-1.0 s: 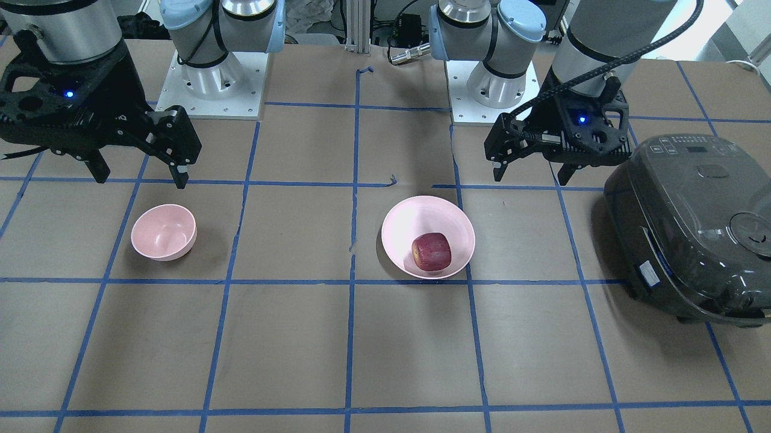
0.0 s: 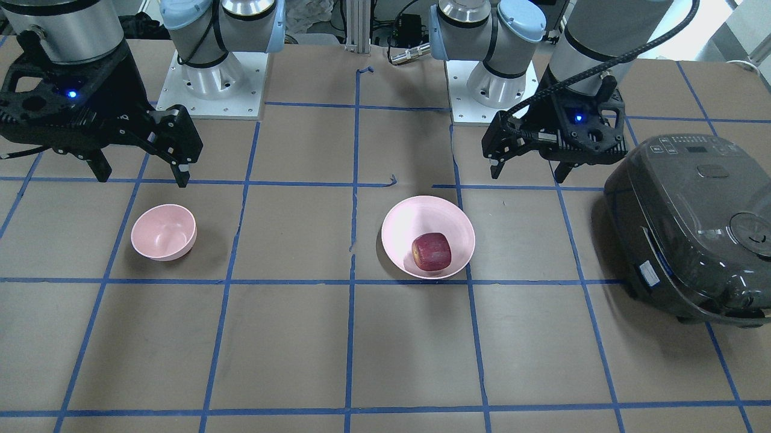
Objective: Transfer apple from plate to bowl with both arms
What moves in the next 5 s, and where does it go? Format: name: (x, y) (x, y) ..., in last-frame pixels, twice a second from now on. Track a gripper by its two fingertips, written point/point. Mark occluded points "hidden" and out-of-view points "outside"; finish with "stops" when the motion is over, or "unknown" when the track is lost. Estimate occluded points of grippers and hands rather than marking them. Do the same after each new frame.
small pink bowl: (164, 232) (164, 232) (164, 232) (164, 232) (164, 232) (164, 232) (164, 232) (164, 232) (164, 232) (173, 232) (227, 232)
robot's left gripper: (552, 180)/(494, 177) (551, 181)/(493, 177) (550, 181)/(492, 178) (550, 183)/(492, 179) (545, 186)/(488, 183) (487, 210)/(435, 208) (461, 226)/(415, 225) (452, 242)/(410, 244) (445, 251)/(409, 258) (445, 255)/(416, 259) (455, 256)/(422, 259)
robot's right gripper: (182, 181)/(110, 176) (182, 181)/(110, 176) (181, 181)/(110, 176) (182, 181)/(111, 176) (182, 181)/(110, 176) (157, 190)/(87, 186) (127, 204)/(67, 204) (140, 219)/(95, 221) (156, 232)/(130, 233) (144, 233)/(141, 233) (199, 236)/(197, 236)

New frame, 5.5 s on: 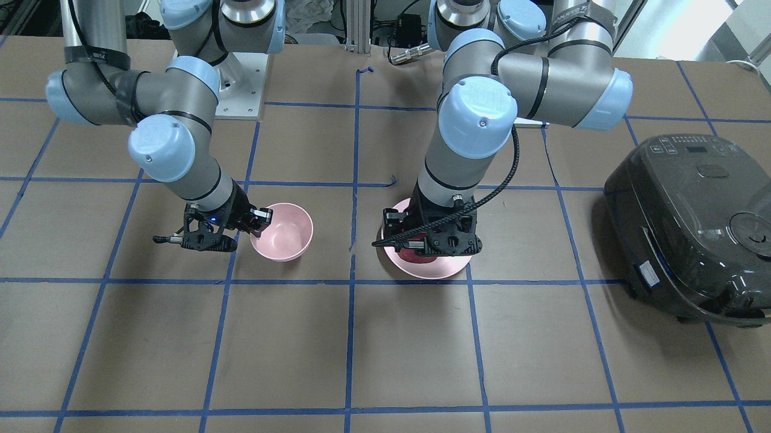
red apple: (418, 245) (381, 231) (357, 230) (335, 232) (315, 234) (294, 236) stops
robot's left gripper: (429, 244)/(394, 245) (396, 228)/(360, 228) (366, 228)/(330, 230) (330, 230)/(295, 232) (311, 229)/(277, 230) (304, 229)/(271, 231) (304, 231)/(272, 233) (308, 235)/(274, 237) (315, 233)/(272, 231) (366, 245)/(319, 236) (457, 231)/(405, 221)
robot's right gripper: (261, 230)/(258, 230) (249, 241)/(218, 239) (175, 228)/(118, 221) (165, 179)/(98, 173) (175, 179)/(106, 176) stops

